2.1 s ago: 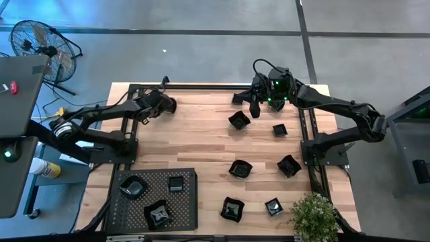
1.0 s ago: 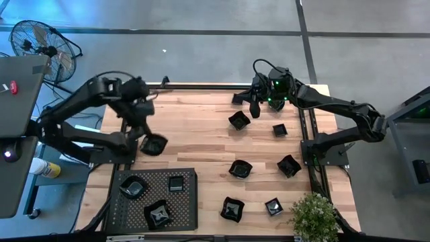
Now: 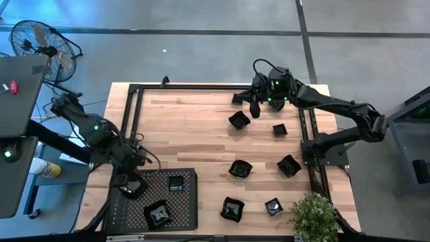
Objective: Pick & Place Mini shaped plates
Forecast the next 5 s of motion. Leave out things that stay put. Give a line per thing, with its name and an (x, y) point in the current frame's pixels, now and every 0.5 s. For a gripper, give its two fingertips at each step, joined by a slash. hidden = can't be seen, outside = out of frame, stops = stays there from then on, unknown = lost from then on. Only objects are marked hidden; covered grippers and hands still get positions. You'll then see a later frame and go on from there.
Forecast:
black square mini dish: (279, 130) (279, 130) (279, 130) (279, 130) (279, 130) (279, 130) (279, 130) (275, 127) (259, 117) (235, 106) (221, 103)
robot's left gripper: (133, 173)/(133, 173) (132, 177)/(131, 178) (137, 174)/(136, 177) (189, 147)/(189, 147) (198, 111)/(198, 112) (194, 108)/(194, 108) (193, 112)/(193, 112) (193, 112)/(193, 112) (196, 110)/(196, 110) (209, 102)/(211, 105) (213, 99)/(215, 103)
robot's right gripper: (237, 96)/(237, 96) (237, 96)/(237, 96) (237, 96)/(237, 96) (236, 111)/(236, 110) (253, 118)/(253, 118) (273, 127)/(277, 126) (281, 131)/(287, 130) (280, 131)/(280, 131) (265, 115)/(265, 115) (239, 103)/(239, 103) (226, 100)/(226, 100)

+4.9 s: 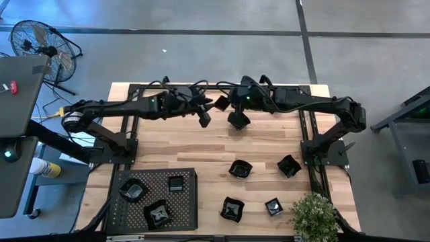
black square mini dish: (222, 104) (217, 103) (212, 102) (191, 137) (178, 167) (176, 185) stops
robot's left gripper: (213, 99)/(215, 103) (214, 100)/(215, 101) (209, 96)/(209, 96) (188, 128)/(188, 128) (172, 165)/(172, 165) (175, 179)/(175, 179) (174, 178)/(174, 179) (173, 177)/(172, 180) (188, 148)/(188, 149) (204, 126)/(204, 126) (202, 130)/(202, 130)
robot's right gripper: (227, 100)/(227, 99) (225, 100)/(225, 100) (229, 97)/(230, 93) (240, 100)/(240, 100) (237, 105)/(238, 104) (237, 105)/(237, 105) (237, 105)/(237, 105) (237, 105)/(237, 105) (242, 107)/(242, 107) (266, 136)/(266, 136) (288, 162)/(287, 156)

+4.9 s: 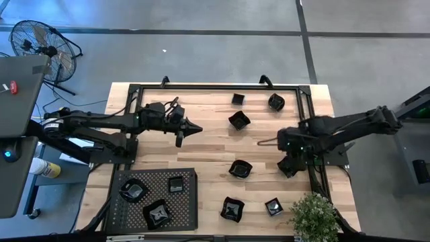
black wavy-edged mini dish: (289, 166) (289, 166) (289, 166) (291, 168) (288, 169) (286, 171) (283, 172) (279, 174) (277, 175) (275, 177) (271, 179)
robot's right gripper: (287, 160)/(287, 156) (287, 163)/(286, 158) (280, 162)/(279, 158) (282, 165)/(281, 163) (275, 162)/(275, 162) (270, 159)/(269, 157) (279, 168)/(279, 163) (276, 166)/(276, 165) (275, 166)/(275, 164) (275, 170)/(275, 167) (270, 169)/(270, 169)

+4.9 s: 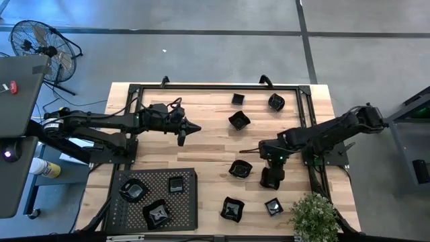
black wavy-edged mini dish: (271, 179) (271, 179) (270, 180) (269, 183) (268, 184) (267, 184) (260, 181) (227, 151) (210, 143) (206, 142) (205, 143)
robot's left gripper: (201, 129)/(201, 129) (201, 128)/(201, 129) (201, 129)/(201, 129) (201, 129)/(201, 129) (201, 129)/(201, 129) (201, 129)/(201, 129) (201, 129)/(201, 129) (201, 127)/(201, 127) (191, 131)/(191, 131) (190, 130)/(190, 130) (195, 132)/(195, 132)
robot's right gripper: (271, 170)/(271, 170) (272, 171)/(272, 168) (268, 173)/(268, 172) (267, 172)/(267, 172) (269, 180)/(270, 173) (264, 179)/(264, 178) (261, 174)/(261, 174) (229, 145)/(229, 145) (211, 136)/(211, 136) (210, 133)/(212, 131) (228, 126)/(229, 125)

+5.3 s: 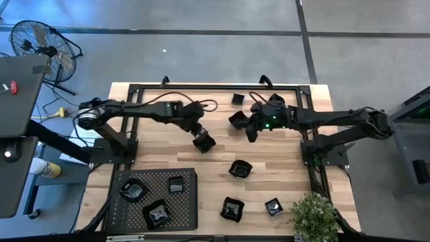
black wavy-edged mini dish: (204, 143) (204, 143) (204, 143) (204, 147) (186, 159) (162, 193) (157, 211) (156, 214) stops
robot's left gripper: (200, 129)/(201, 130) (203, 130)/(206, 134) (202, 134)/(204, 136) (203, 138)/(203, 138) (189, 143)/(189, 143) (162, 184)/(162, 184) (155, 196)/(155, 196) (155, 202)/(155, 202) (153, 202)/(154, 205) (176, 187)/(177, 188) (215, 156)/(215, 156)
robot's right gripper: (238, 124)/(238, 124) (241, 126)/(241, 126) (241, 126)/(241, 126) (241, 126)/(241, 126) (241, 126)/(241, 126) (241, 127)/(241, 127) (241, 127)/(241, 127) (241, 127)/(241, 127) (241, 127)/(241, 127) (241, 128)/(241, 128) (254, 130)/(254, 130)

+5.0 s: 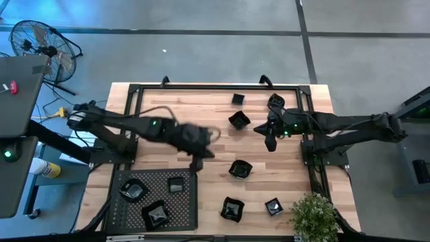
black wavy-edged mini dish: (239, 120) (239, 120) (239, 120) (237, 121) (236, 121) (235, 122) (234, 122) (234, 122) (233, 120) (231, 115) (228, 108)
robot's left gripper: (215, 156)/(215, 156) (223, 133)/(223, 133) (224, 126)/(224, 126) (220, 126)/(220, 126) (218, 125)/(219, 126) (218, 125)/(219, 126) (217, 122)/(218, 123) (217, 122)/(219, 123) (217, 122)/(218, 123) (217, 111)/(219, 113) (217, 101)/(222, 105)
robot's right gripper: (254, 130)/(254, 130) (257, 126)/(257, 126) (248, 122)/(252, 120) (246, 119)/(246, 119) (243, 122)/(246, 120) (243, 120)/(243, 120) (243, 118)/(244, 118) (240, 123)/(242, 122) (240, 117)/(240, 117) (238, 111)/(238, 111) (234, 100)/(234, 100)

